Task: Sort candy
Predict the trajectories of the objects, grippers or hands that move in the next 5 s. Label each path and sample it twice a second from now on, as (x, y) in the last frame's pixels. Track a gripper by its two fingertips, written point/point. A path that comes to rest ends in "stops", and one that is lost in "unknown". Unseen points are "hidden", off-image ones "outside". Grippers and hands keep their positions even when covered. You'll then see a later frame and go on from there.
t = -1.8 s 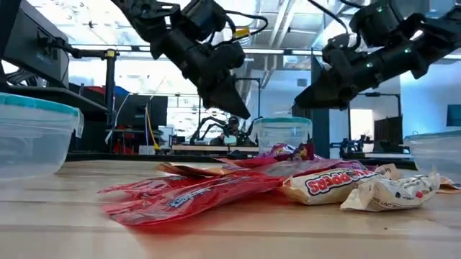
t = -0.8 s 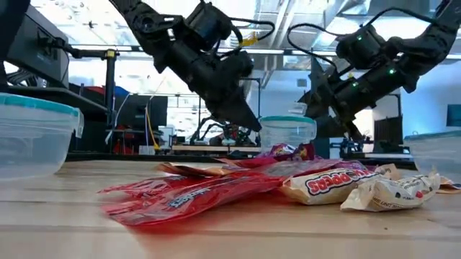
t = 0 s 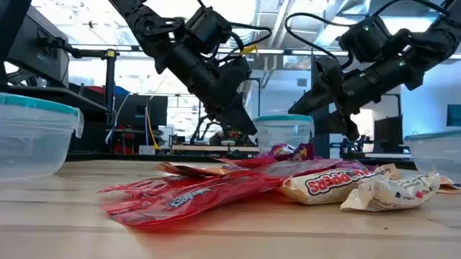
small clear round container: (283, 140) (275, 140) stops
teal-rimmed snap lid: (283, 119) (275, 119) stops
left gripper: (253, 135)/(257, 132) (246, 137)/(249, 132) (256, 78)/(259, 73) (270, 109)/(274, 105) (277, 120)/(282, 117) (280, 119)/(285, 115) (281, 119)/(287, 115) (286, 119)/(291, 115) (277, 112)/(281, 108) (264, 104)/(267, 100) (265, 102)/(269, 98)
right gripper: (288, 112)/(306, 132) (286, 112)/(303, 132) (315, 117)/(310, 135) (291, 125)/(290, 139) (281, 124)/(281, 134) (282, 117)/(280, 122) (290, 94)/(282, 109) (296, 109)/(287, 124) (292, 112)/(284, 125) (285, 108)/(279, 122) (285, 108)/(279, 122)

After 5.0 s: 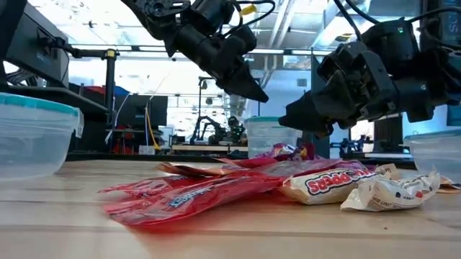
small clear round container: (272, 140) (269, 140) (268, 140) (267, 140) (263, 140) (258, 140) (252, 140) (242, 141) (231, 141) (237, 140) (239, 140)
teal-rimmed snap lid: (272, 119) (269, 119) (268, 120) (267, 120) (263, 120) (258, 120) (252, 120) (242, 119) (231, 118) (236, 118) (239, 118)
left gripper: (265, 102)/(269, 98) (265, 105)/(269, 101) (265, 104)/(269, 100) (265, 104)/(269, 100) (261, 108)/(265, 104) (257, 112)/(261, 109) (248, 117)/(252, 113) (219, 122)/(223, 119) (189, 128)/(194, 125) (204, 127)/(208, 125) (213, 118)/(216, 116)
right gripper: (285, 108)/(279, 122) (269, 119)/(264, 132) (266, 118)/(263, 133) (264, 117)/(261, 134) (263, 120)/(262, 136) (263, 123)/(264, 137) (263, 125)/(265, 138) (266, 121)/(267, 133) (269, 117)/(268, 127) (267, 121)/(267, 134) (271, 130)/(269, 143)

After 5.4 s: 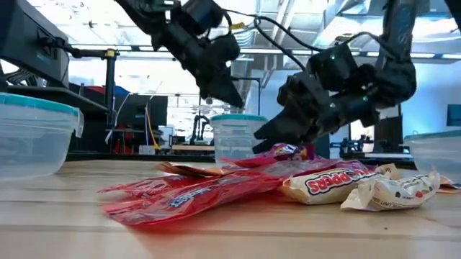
small clear round container: (239, 140) (248, 139) (253, 135) (277, 136) (275, 137) (266, 134) (264, 134) (271, 137) (275, 140) stops
teal-rimmed snap lid: (239, 118) (247, 117) (242, 116) (246, 133) (250, 132) (245, 125) (252, 117) (268, 116) (275, 118) stops
left gripper: (240, 108)/(243, 104) (248, 119)/(253, 116) (233, 121)/(239, 118) (228, 140)/(237, 136) (232, 133)/(241, 130) (241, 120)/(249, 118) (262, 109)/(268, 105) (270, 109)/(275, 105) (267, 110)/(271, 106) (257, 92)/(261, 88) (243, 108)/(248, 105)
right gripper: (254, 135)/(252, 150) (252, 119)/(248, 137) (257, 94)/(248, 111) (268, 92)/(262, 104) (285, 110)/(286, 115) (297, 129)/(298, 135) (301, 137)/(303, 145) (301, 139)/(304, 148) (299, 141)/(303, 148) (301, 141)/(304, 149) (303, 141)/(307, 150)

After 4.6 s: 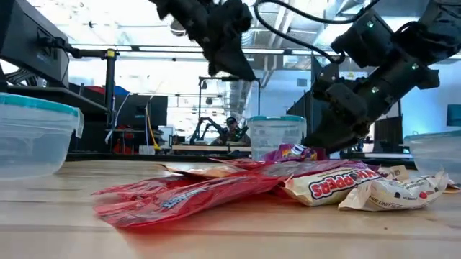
left gripper: (251, 81)/(256, 78) (241, 115)/(246, 112) (236, 122)/(240, 119) (230, 129)/(234, 127) (240, 122)/(243, 118) (240, 120)/(244, 116) (255, 92)/(259, 88) (275, 111)/(280, 108) (281, 117)/(286, 114) (282, 114)/(287, 111) (288, 113)/(294, 108)
right gripper: (303, 141)/(306, 150) (303, 141)/(307, 150) (305, 142)/(308, 151) (308, 144)/(310, 151) (302, 142)/(305, 148) (296, 135)/(299, 141) (300, 128)/(300, 137) (306, 123)/(305, 134) (297, 129)/(296, 140) (284, 117)/(282, 131) (287, 113)/(281, 129)

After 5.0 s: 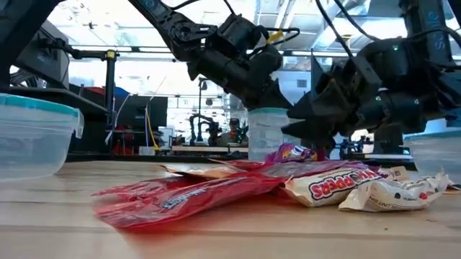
small clear round container: (273, 135) (272, 140) (250, 140) (237, 141) (237, 141) (237, 141) (237, 141) (237, 141) (239, 141) (242, 141) (244, 140)
teal-rimmed snap lid: (275, 112) (276, 118) (252, 118) (237, 117) (237, 117) (237, 117) (237, 117) (237, 117) (239, 118) (242, 118) (244, 119)
left gripper: (288, 113)/(294, 108) (286, 117)/(292, 114) (283, 99)/(288, 95) (277, 87)/(281, 82) (263, 77)/(267, 72) (238, 88)/(242, 85) (216, 117)/(220, 114) (208, 144)/(212, 139) (209, 130)/(213, 126) (211, 106)/(215, 103) (224, 74)/(228, 70)
right gripper: (287, 113)/(281, 129) (282, 91)/(275, 105) (289, 87)/(281, 100) (291, 82)/(281, 94) (279, 65)/(272, 77) (276, 86)/(272, 97) (293, 101)/(295, 109) (267, 106)/(271, 115) (271, 109)/(273, 121) (286, 111)/(285, 127) (296, 114)/(291, 131)

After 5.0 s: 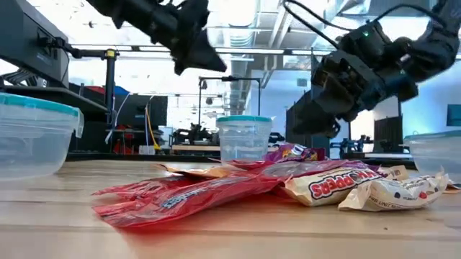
small clear round container: (244, 140) (245, 140) (246, 139) (243, 139) (246, 139) (249, 140) (253, 141) (255, 141) (260, 142) stops
teal-rimmed snap lid: (244, 119) (246, 118) (247, 118) (245, 117) (247, 118) (249, 118) (253, 115) (258, 106) (295, 112) (308, 124) hidden
left gripper: (223, 72)/(226, 68) (249, 102)/(253, 98) (264, 120)/(269, 116) (256, 115)/(260, 110) (252, 102)/(256, 98) (249, 88)/(253, 84) (247, 79)/(251, 76) (244, 80)/(249, 77) (224, 65)/(228, 61) (213, 62)/(216, 59) (210, 63)/(214, 60)
right gripper: (297, 114)/(292, 131) (278, 120)/(273, 138) (267, 116)/(260, 135) (271, 92)/(259, 114) (272, 95)/(264, 113) (273, 99)/(268, 113) (270, 98)/(269, 107) (262, 81)/(264, 85) (290, 85)/(293, 88) (302, 95)/(304, 102) (297, 101)/(299, 110)

